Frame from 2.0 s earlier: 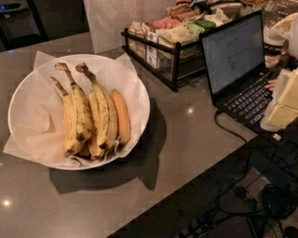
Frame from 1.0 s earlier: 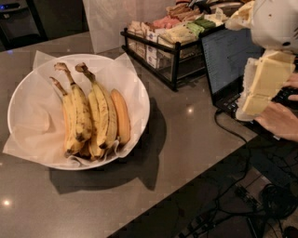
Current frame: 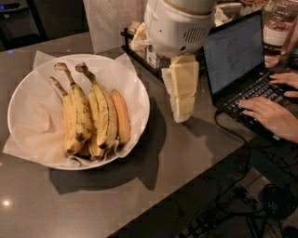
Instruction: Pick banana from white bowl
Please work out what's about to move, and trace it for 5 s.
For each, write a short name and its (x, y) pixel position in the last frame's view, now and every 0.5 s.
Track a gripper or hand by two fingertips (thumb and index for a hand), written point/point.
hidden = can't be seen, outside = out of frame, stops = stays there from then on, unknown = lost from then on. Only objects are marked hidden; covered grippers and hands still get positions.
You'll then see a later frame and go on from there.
robot gripper: (180, 121)/(133, 47) (160, 128)/(97, 61) (139, 126)/(62, 63) (124, 124)/(37, 61) (120, 122)/(28, 59) (115, 121)/(19, 57) (112, 119)/(13, 54) (114, 123)/(22, 63) (115, 125)/(29, 73) (111, 122)/(28, 78) (105, 122)/(26, 86)
hand on the right: (284, 94)/(270, 82) (284, 94)/(271, 77) (285, 95)/(271, 78) (285, 95)/(270, 82) (286, 96)/(271, 85) (287, 98)/(272, 88) (283, 98)/(268, 90) (286, 102)/(265, 94) outside outside outside

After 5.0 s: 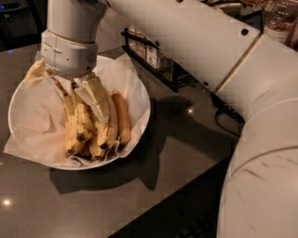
brown-spotted yellow banana: (80, 106) (80, 106) (80, 106) (73, 109) (59, 114) (49, 110) (39, 106) (26, 108) (13, 110) (4, 112) (3, 113)
robot gripper: (105, 122)/(26, 86) (102, 127)/(30, 94) (93, 128)/(31, 98) (84, 127)/(44, 110) (65, 122)/(48, 112) (53, 120)/(32, 106) (41, 117)/(17, 100) (26, 112)/(10, 97) (12, 107)/(4, 93) (2, 104)/(0, 91) (2, 104)/(0, 91)
hand on the left: outside outside outside outside outside outside (261, 122)/(257, 116) (260, 120)/(255, 113) (258, 118)/(253, 111) (258, 116)/(252, 109) (258, 116)/(252, 108)

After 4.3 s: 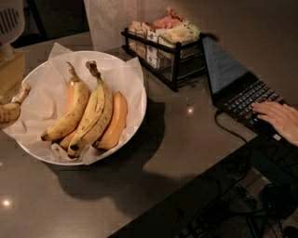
brown-spotted yellow banana: (4, 112) (4, 112) (3, 113) (3, 113) (3, 114) (3, 115) (3, 115) (3, 116) (3, 116) (48, 98) (93, 86)
robot gripper: (2, 104)/(0, 91) (2, 104)/(0, 91) (2, 104)/(0, 91) (2, 105)/(0, 91) (2, 105)/(0, 92) (2, 105)/(0, 92) (2, 105)/(0, 92) (2, 105)/(0, 92) (2, 106)/(0, 92) (58, 100)/(41, 85) (105, 90)/(93, 72)
hand on the left: (258, 116)/(252, 109) (258, 116)/(252, 108) (258, 116)/(252, 108) (258, 116)/(252, 108) (258, 116)/(252, 109) (258, 116)/(252, 109) (254, 114)/(250, 107) (249, 112)/(247, 105) (248, 111)/(245, 104) (243, 112)/(239, 103) (246, 107)/(245, 96)
hand on the right: outside outside outside outside outside outside outside outside (279, 99)/(263, 90) (287, 100)/(269, 91) (294, 99)/(276, 91)

